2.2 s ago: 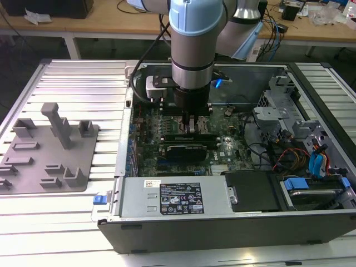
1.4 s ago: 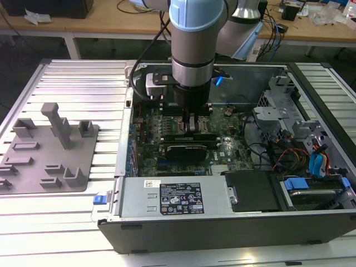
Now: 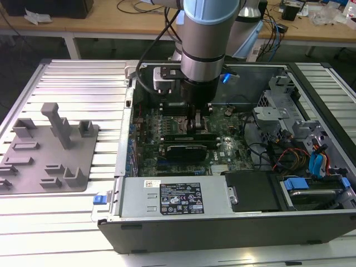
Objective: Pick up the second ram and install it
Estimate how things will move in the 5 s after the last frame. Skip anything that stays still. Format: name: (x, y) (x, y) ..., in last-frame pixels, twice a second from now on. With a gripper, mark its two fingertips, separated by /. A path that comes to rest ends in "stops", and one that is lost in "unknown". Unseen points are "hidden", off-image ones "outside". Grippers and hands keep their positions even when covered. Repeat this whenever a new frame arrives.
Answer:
gripper: (188, 139)/(188, 141) (188, 139)/(189, 141) (189, 140)/(189, 140) (189, 140)/(189, 140) (189, 140)/(189, 140) (192, 140)/(192, 140) (202, 140)/(202, 140) (209, 140)/(209, 140) (210, 141)/(210, 141) stops

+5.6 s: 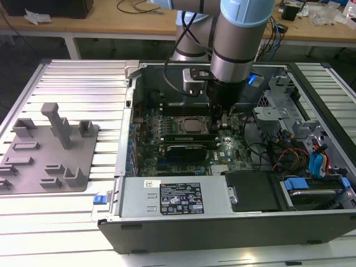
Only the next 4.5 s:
gripper: (210, 142)/(210, 142) (211, 137)/(211, 137) (211, 137)/(211, 137) (204, 138)/(204, 138) (194, 138)/(194, 138) (184, 138)/(184, 138) (178, 140)/(178, 140) (177, 141)/(177, 141) stops

